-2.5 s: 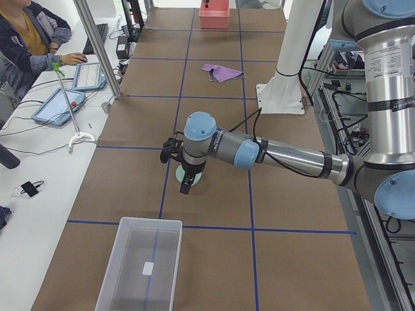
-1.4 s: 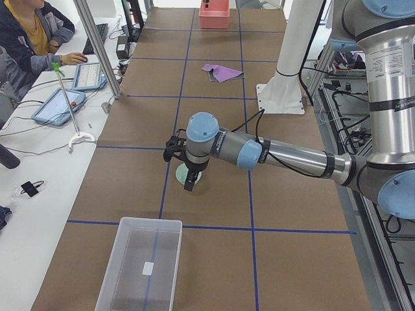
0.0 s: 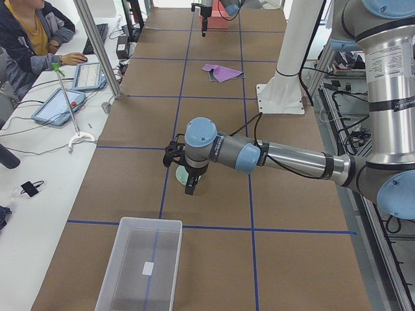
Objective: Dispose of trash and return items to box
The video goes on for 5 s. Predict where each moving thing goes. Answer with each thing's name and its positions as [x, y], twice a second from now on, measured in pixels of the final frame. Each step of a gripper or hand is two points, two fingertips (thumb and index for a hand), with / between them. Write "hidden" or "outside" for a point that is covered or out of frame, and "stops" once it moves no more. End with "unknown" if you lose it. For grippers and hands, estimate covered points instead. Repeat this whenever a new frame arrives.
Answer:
purple cloth: [224, 73] [224, 73] [224, 73] [224, 73] [224, 72] [220, 67] [211, 38] [210, 9] [217, 6] [218, 10] [219, 12]
hand (person's right) on the left: [80, 55]/[88, 58] [88, 42]/[96, 42] [96, 30]/[103, 29] [92, 32]/[100, 31] [88, 34]/[97, 34] [92, 32]/[101, 32] [89, 29]/[97, 30] [80, 38]/[86, 40] [78, 53]/[85, 55] [79, 54]/[87, 56] [80, 55]/[88, 57]
robot's left gripper: [190, 191]/[197, 171] [192, 195]/[199, 174] [194, 200]/[200, 179] [194, 201]/[200, 179] [194, 200]/[200, 179] [195, 199]/[200, 178] [193, 198]/[196, 177] [189, 195]/[194, 174] [187, 193]/[192, 172] [183, 188]/[187, 167] [188, 162]/[187, 144]
robot's right gripper: [204, 37]/[204, 33] [216, 62]/[213, 57] [218, 71]/[214, 66] [214, 73]/[210, 68] [212, 70]/[211, 69] [212, 61]/[212, 61] [205, 23]/[205, 23] outside outside outside outside

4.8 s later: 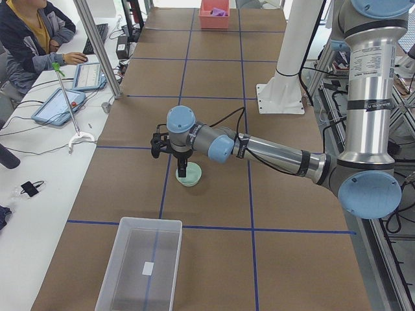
yellow cup: hidden [204, 137] [204, 137] [200, 137] [194, 136] [188, 136] [173, 162] [154, 208] [153, 232] [153, 250] [153, 248]
hand (person's right) on the left: [80, 55]/[88, 57] [80, 55]/[88, 57] [79, 55]/[87, 57] outside outside outside outside [41, 65]/[45, 68] outside outside [35, 73]/[39, 76]
hand (person's left) on the right: [51, 47]/[51, 52] [51, 47]/[51, 52] [50, 47]/[51, 52] [44, 41]/[44, 44] [32, 29]/[31, 30] [21, 18]/[19, 15] [27, 30]/[25, 30] [45, 59]/[45, 65] outside outside [36, 66]/[38, 72]
robot's left gripper: [183, 174]/[184, 154] [199, 152]/[197, 136] [206, 146]/[204, 132] [205, 146]/[203, 133] [205, 142]/[204, 138] [196, 136]/[196, 136] [175, 165]/[175, 165] [148, 224]/[148, 224] [146, 259]/[146, 258] [152, 258]/[153, 257] [151, 254]/[152, 246]
robot's right gripper: outside outside [208, 7]/[204, 2] [207, 12]/[204, 8] [208, 13]/[204, 8] [206, 16]/[203, 11] [205, 20]/[202, 16] stops

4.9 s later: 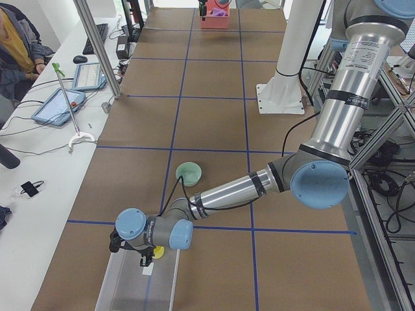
hand (person's right) on the left: [36, 74]/[40, 77] [31, 64]/[37, 69] [36, 60]/[42, 64] [43, 56]/[49, 59] [47, 53]/[53, 56] [48, 52]/[54, 55] [48, 50]/[55, 53] stops
hand (person's left) on the right: [37, 67]/[39, 73] [29, 61]/[32, 67] [35, 56]/[38, 62] [42, 51]/[46, 57] [47, 48]/[50, 53] [49, 47]/[51, 52] stops
robot's left gripper: [152, 253]/[153, 250] [138, 232]/[144, 210] [171, 187]/[172, 168] [192, 191]/[191, 175] [195, 194]/[195, 184] [194, 182]/[194, 176] [190, 174]/[190, 174] [186, 181]/[185, 177] [187, 184]/[185, 171] [190, 182]/[189, 173] [192, 176]/[192, 175]

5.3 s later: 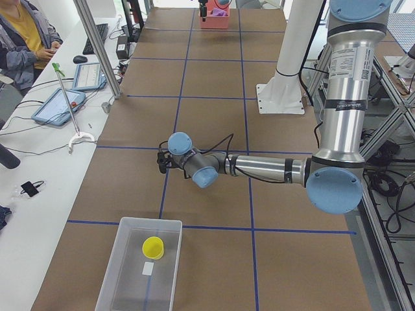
pale green bowl: hidden hidden [136, 239] hidden hidden [137, 292] stops
robot's left gripper: [186, 171]/[186, 171] [154, 200]/[154, 199] [135, 260]/[135, 259] [132, 291]/[132, 291] [136, 294]/[135, 290] [134, 273]/[128, 250] [160, 205]/[159, 183] [185, 191]/[189, 172] [182, 200]/[189, 182] [178, 194]/[186, 176] [178, 191]/[185, 173]
robot's right gripper: [205, 22]/[203, 18] [205, 23]/[203, 18] [205, 23]/[203, 19] [205, 23]/[203, 19] [205, 23]/[203, 19] [205, 23]/[203, 19] [204, 22]/[202, 17] [198, 17]/[197, 11] [198, 16]/[196, 10] [199, 18]/[197, 12] [202, 19]/[200, 13]

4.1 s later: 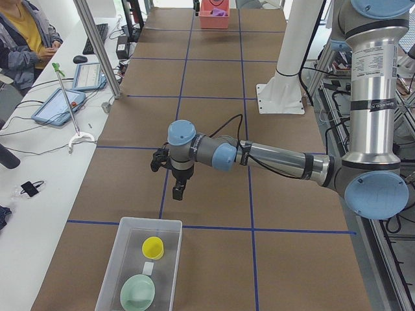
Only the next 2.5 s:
hand (person's right) on the left: [50, 49]/[58, 51] [50, 48]/[58, 50] [50, 48]/[58, 50] [53, 48]/[61, 51] [57, 48]/[66, 52] [61, 47]/[70, 53]
hand (person's left) on the right: [53, 45]/[53, 49] [53, 45]/[53, 49] [53, 45]/[54, 49] [54, 45]/[57, 50] [54, 45]/[62, 50] [55, 45]/[66, 51]
robot's left gripper: [180, 199]/[187, 181] [178, 193]/[186, 175] [178, 191]/[185, 172] [178, 189]/[186, 170] [176, 187]/[184, 169] [175, 186]/[184, 167]

